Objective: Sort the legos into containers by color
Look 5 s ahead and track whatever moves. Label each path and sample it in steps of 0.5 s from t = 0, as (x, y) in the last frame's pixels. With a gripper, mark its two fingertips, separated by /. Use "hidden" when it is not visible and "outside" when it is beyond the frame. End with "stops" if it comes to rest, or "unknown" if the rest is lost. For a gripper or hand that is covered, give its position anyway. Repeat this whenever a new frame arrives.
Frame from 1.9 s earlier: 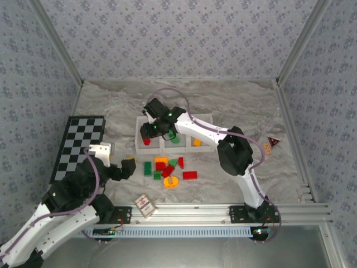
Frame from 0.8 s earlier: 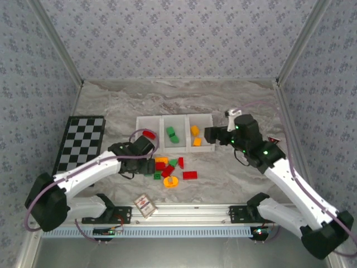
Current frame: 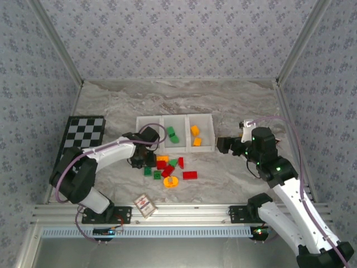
long green brick: (147, 169) (146, 169) (156, 143) (171, 128) (176, 131) (177, 136) stops
robot's left gripper: (140, 165)/(151, 165) (142, 166)/(148, 166) (152, 141)/(158, 140) (170, 122)/(176, 122) (174, 121)/(183, 120) (162, 124)/(175, 124) (143, 157)/(163, 158) (142, 175)/(159, 175) (148, 175)/(163, 175) (150, 176)/(163, 175) (157, 175)/(166, 174)
robot's right gripper: (220, 138)/(239, 136) (220, 139)/(239, 137) (223, 140)/(242, 139) (225, 142)/(244, 142) (226, 142)/(244, 143) (227, 142)/(245, 143) (227, 144)/(246, 146) stops

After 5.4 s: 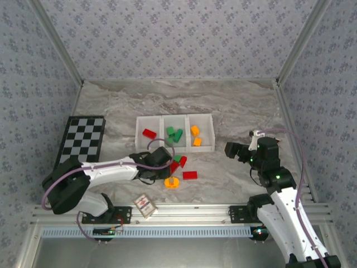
robot's left gripper: (159, 173)/(166, 172) (147, 165)/(154, 163) (155, 126)/(161, 125) (170, 118)/(177, 118) (165, 119)/(179, 120) (155, 123)/(174, 125) (158, 161)/(176, 167) (167, 172)/(176, 190) (167, 178)/(170, 197) (170, 180)/(172, 195) (171, 182)/(172, 188)

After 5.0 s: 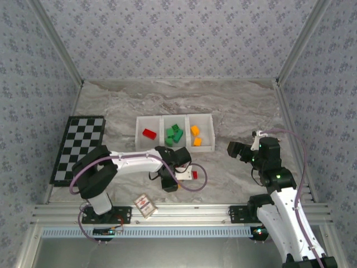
round orange piece: (173, 183) (186, 159) (198, 136) (202, 130) (204, 134) stops
robot's left gripper: (171, 182)/(172, 188) (179, 154)/(181, 161) (197, 130)/(198, 136) (198, 120)/(201, 130) (192, 114)/(200, 130) (166, 108)/(181, 116) (184, 147)/(192, 162) (190, 160)/(194, 175) (189, 162)/(193, 177) (184, 165)/(185, 185) (186, 166)/(183, 186)

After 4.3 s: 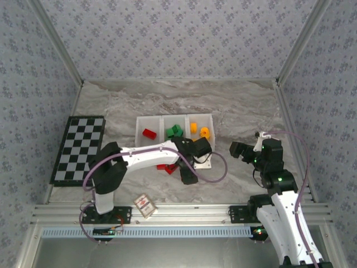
red rectangular brick: hidden hidden (189, 178) (189, 179) hidden (184, 162) hidden (149, 133) hidden hidden (144, 131)
robot's left gripper: (188, 162)/(191, 179) (185, 167)/(183, 187) (188, 169)/(184, 187) (192, 172)/(189, 185) (192, 176)/(190, 183) (187, 158)/(188, 164) (153, 124)/(159, 129) (144, 126)/(151, 130) (140, 125)/(152, 130) (158, 137)/(175, 149) (185, 151)/(198, 166)

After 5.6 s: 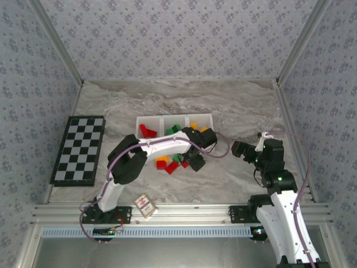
red sloped brick: (186, 162) (186, 162) (187, 164) (188, 164) (182, 155) (164, 138) (149, 137) (149, 142) (149, 145) (150, 145) hidden
robot's left gripper: (185, 156)/(195, 166) (185, 158)/(193, 167) (186, 160)/(192, 167) (187, 161)/(191, 165) (185, 157)/(190, 160) (155, 128)/(160, 130) (146, 135)/(151, 136) (145, 137)/(153, 138) (144, 137)/(154, 139) (148, 139)/(163, 143) (166, 158)/(179, 166)

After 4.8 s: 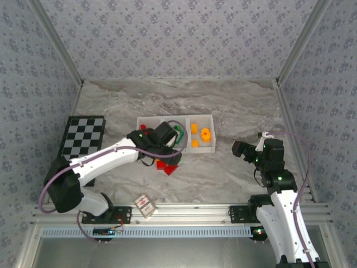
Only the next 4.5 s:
red rectangular brick: (171, 168) (171, 168) (171, 168) (171, 169) (171, 169) (171, 169) (172, 170) (172, 167) hidden (149, 137)
robot's left gripper: (160, 150)/(175, 157) (171, 162)/(183, 171) (170, 164)/(179, 172) (166, 162)/(175, 169) (166, 162)/(175, 169) (167, 165)/(175, 170) (168, 167)/(176, 173) (170, 168)/(175, 172) (158, 145)/(164, 147) (144, 135)/(150, 136)

